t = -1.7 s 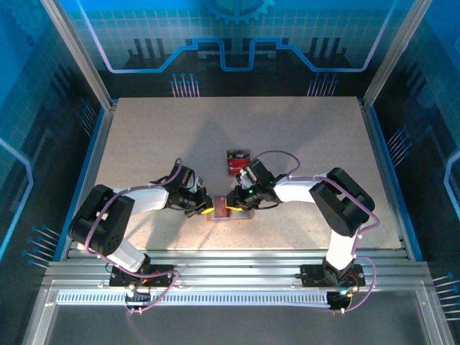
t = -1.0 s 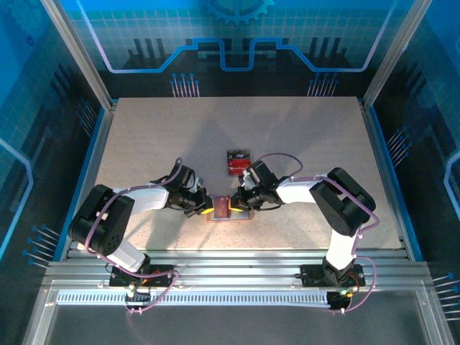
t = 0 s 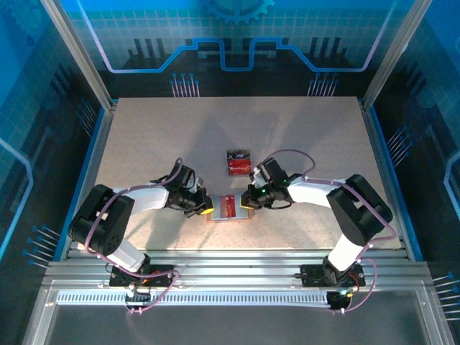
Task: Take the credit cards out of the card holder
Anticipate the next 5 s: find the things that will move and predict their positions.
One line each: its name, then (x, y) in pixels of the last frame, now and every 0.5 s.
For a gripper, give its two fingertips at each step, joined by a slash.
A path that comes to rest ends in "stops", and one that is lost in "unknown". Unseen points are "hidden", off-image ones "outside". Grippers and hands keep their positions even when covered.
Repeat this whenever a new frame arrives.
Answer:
red credit card: (228, 206) (228, 206) (228, 206) (228, 206) (228, 206) (232, 204) (235, 198) (237, 188) (238, 173) (240, 165) (240, 165)
robot's left gripper: (213, 209)/(213, 209) (216, 207)/(216, 207) (222, 209)/(222, 209) (220, 211)/(220, 211) (221, 211)/(221, 211) (218, 211)/(219, 211) (218, 210)/(219, 209) (216, 207)/(217, 206) (205, 212)/(213, 209) (207, 212)/(215, 208) (210, 208)/(218, 204)
robot's right gripper: (241, 205)/(241, 205) (237, 201)/(239, 202) (236, 204)/(239, 205) (233, 205)/(236, 206) (232, 205)/(234, 206) (236, 204)/(236, 204) (240, 200)/(240, 200) (242, 185)/(242, 185) (247, 170)/(247, 170) (245, 163)/(245, 163) (243, 161)/(243, 161)

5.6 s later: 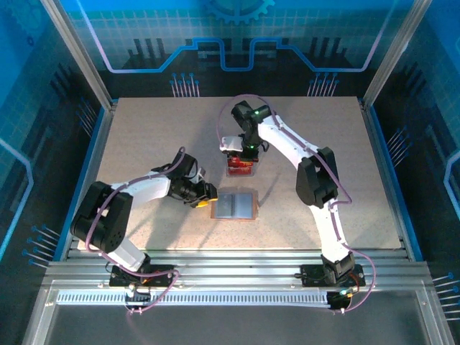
robot's left gripper: (208, 203)/(216, 199) (208, 202)/(216, 198) (207, 203)/(215, 199) (208, 209)/(216, 204) (211, 213)/(219, 208) (213, 205)/(217, 203) (215, 208)/(215, 208) (214, 209)/(214, 209) (214, 210)/(214, 210) (215, 209)/(215, 209) (219, 205)/(219, 205)
robot's right gripper: (243, 160)/(243, 160) (242, 167)/(242, 166) (242, 160)/(243, 155) (242, 168)/(245, 162) (242, 181)/(246, 178) (231, 192)/(233, 192) (221, 199)/(225, 199) (223, 204)/(227, 204) (226, 206)/(231, 206) stops

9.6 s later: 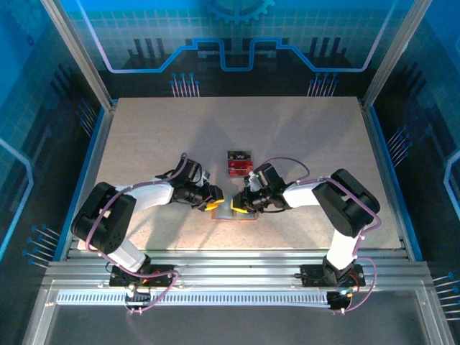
robot's left gripper: (218, 205)/(224, 200) (218, 206)/(224, 201) (220, 206)/(225, 202) (223, 201)/(229, 198) (238, 196)/(244, 192) (248, 205)/(255, 202) (249, 207)/(258, 204) (235, 198)/(244, 194) (224, 204)/(228, 202) (222, 205)/(224, 204) (221, 208)/(223, 207)
robot's right gripper: (232, 207)/(235, 208) (232, 207)/(235, 208) (232, 207)/(235, 208) (237, 194)/(241, 196) (255, 187)/(259, 189) (262, 191)/(266, 192) (262, 192)/(267, 193) (251, 198)/(255, 200) (234, 200)/(238, 201) (232, 203)/(235, 204) (230, 204)/(234, 205)

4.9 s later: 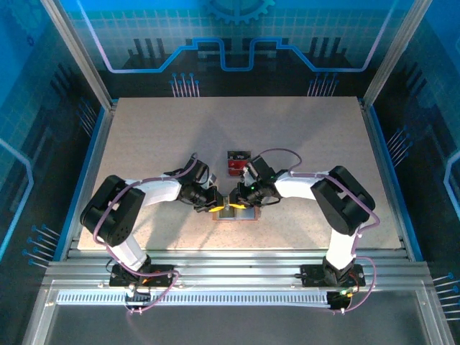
black credit card: (227, 207) (229, 207) (230, 207) (231, 207) (231, 207) (231, 207) (236, 205) (241, 201) (248, 193) (246, 178) (244, 163)
robot's left gripper: (221, 208)/(223, 207) (221, 208)/(223, 207) (221, 208)/(223, 207) (221, 204)/(221, 204) (220, 208)/(220, 208) (221, 208)/(221, 208) (221, 208)/(221, 208) (221, 208)/(221, 208) (220, 198)/(223, 198) (218, 200)/(220, 199) (208, 199)/(212, 198)
robot's right gripper: (230, 204)/(234, 205) (232, 204)/(235, 206) (234, 204)/(238, 205) (235, 201)/(239, 203) (236, 205)/(240, 206) (235, 206)/(238, 207) (238, 204)/(239, 204) (247, 200)/(247, 200) (253, 189)/(253, 189) (255, 165)/(255, 165) (250, 158)/(250, 158)

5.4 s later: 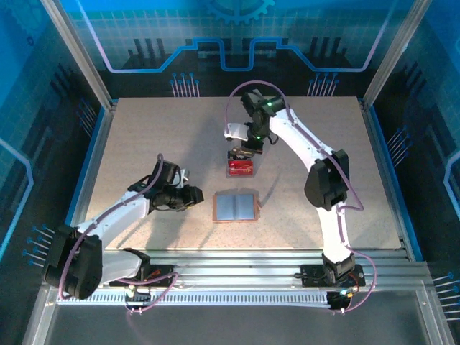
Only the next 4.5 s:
robot's left gripper: (198, 202)/(203, 200) (195, 205)/(201, 202) (195, 205)/(200, 203) (193, 207)/(201, 203) (186, 199)/(206, 190) (168, 183)/(190, 177) (147, 166)/(172, 164) (145, 163)/(170, 162) (151, 159)/(174, 159) (153, 160)/(177, 161)
robot's right gripper: (245, 150)/(245, 150) (242, 150)/(242, 150) (241, 156)/(241, 156) (242, 154)/(242, 147) (248, 170)/(256, 146) (270, 177)/(286, 158) (289, 170)/(312, 160) (295, 165)/(319, 161) stops

